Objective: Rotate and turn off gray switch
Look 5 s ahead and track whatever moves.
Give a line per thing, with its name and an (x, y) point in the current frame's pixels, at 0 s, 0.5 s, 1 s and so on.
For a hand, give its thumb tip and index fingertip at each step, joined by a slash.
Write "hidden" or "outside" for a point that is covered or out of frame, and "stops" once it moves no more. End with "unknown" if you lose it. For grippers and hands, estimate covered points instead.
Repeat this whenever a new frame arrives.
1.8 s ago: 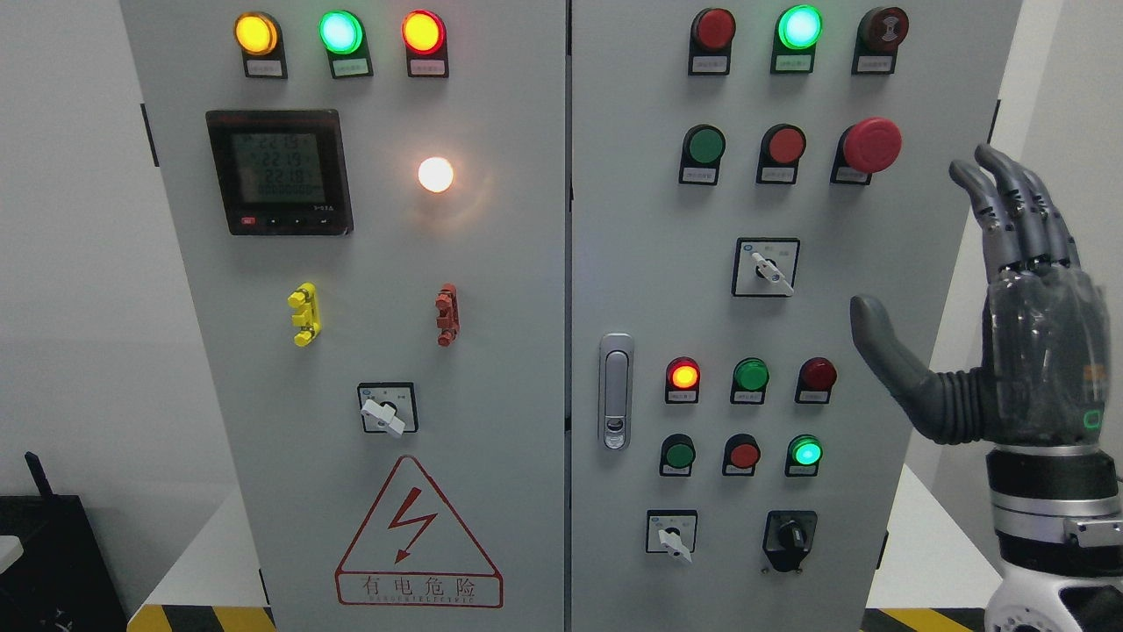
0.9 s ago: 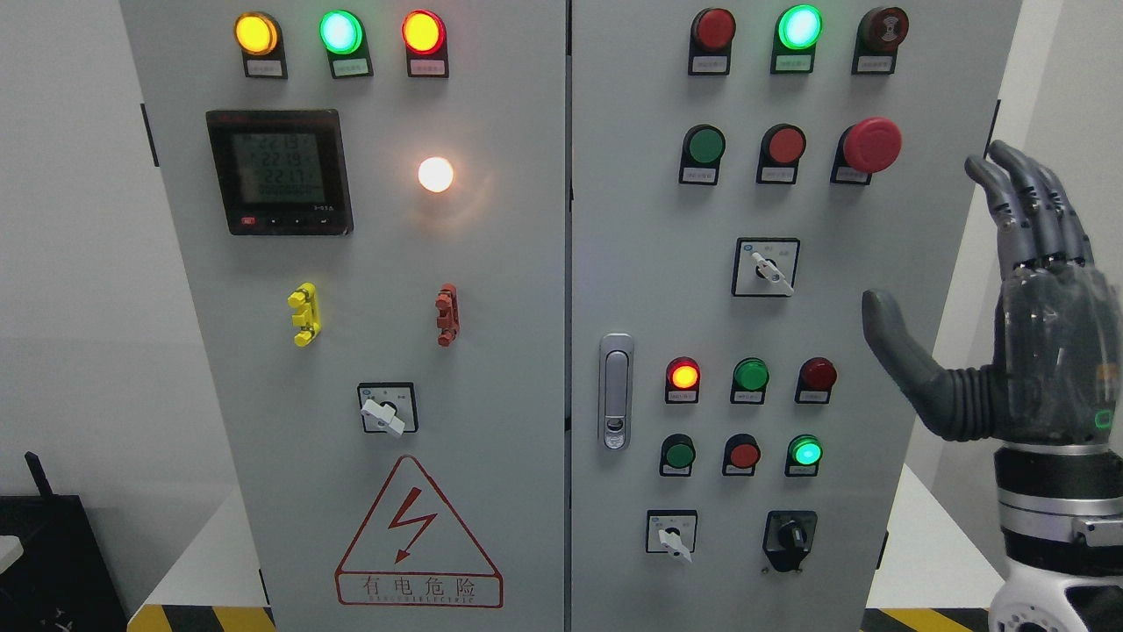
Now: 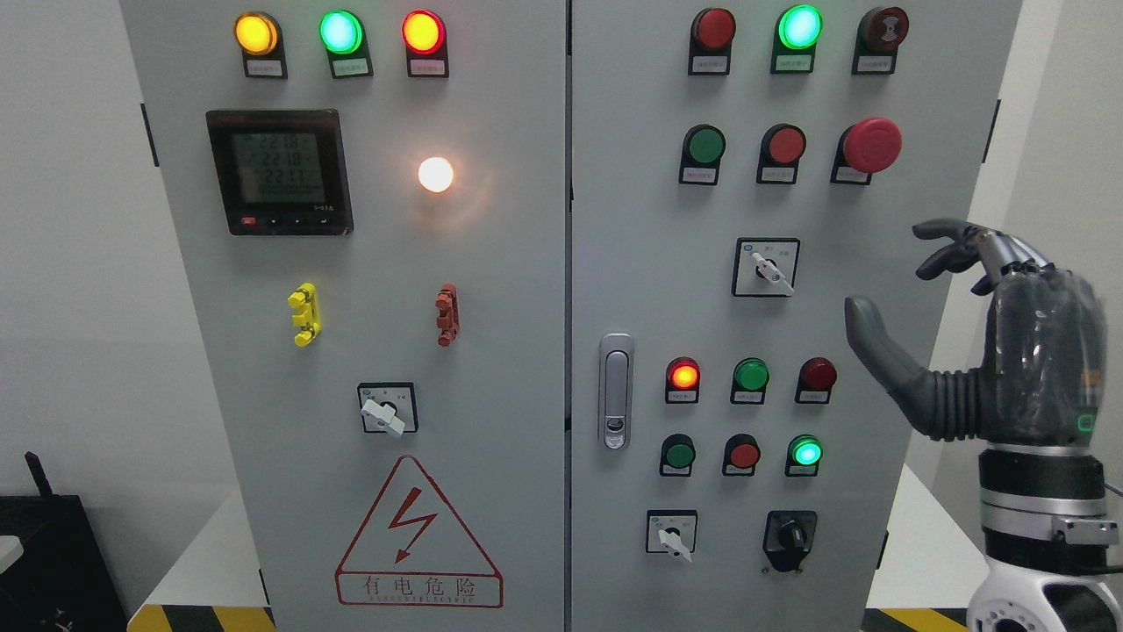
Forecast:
gray robot hand: (854, 300)/(914, 230) (824, 313)/(880, 268) (796, 317)/(848, 292) (778, 305)/(827, 292) (772, 293)/(819, 286) (767, 284)/(816, 277) (759, 282)/(807, 277) (755, 280)/(803, 278) stops

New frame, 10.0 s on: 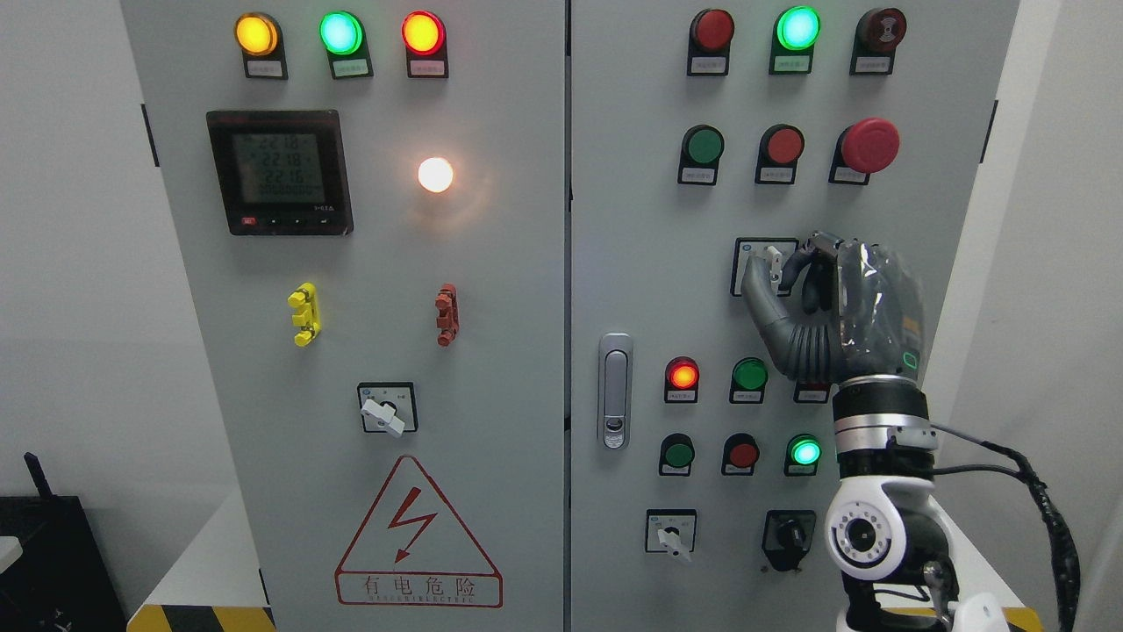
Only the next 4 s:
gray robot hand: (755, 262)/(783, 284) (753, 264)/(785, 286) (752, 266)/(787, 287) (754, 267)/(791, 288) (759, 282)/(797, 290) (762, 321)/(798, 296) (774, 367)/(811, 309) (799, 411)/(844, 310) (811, 427)/(863, 290)

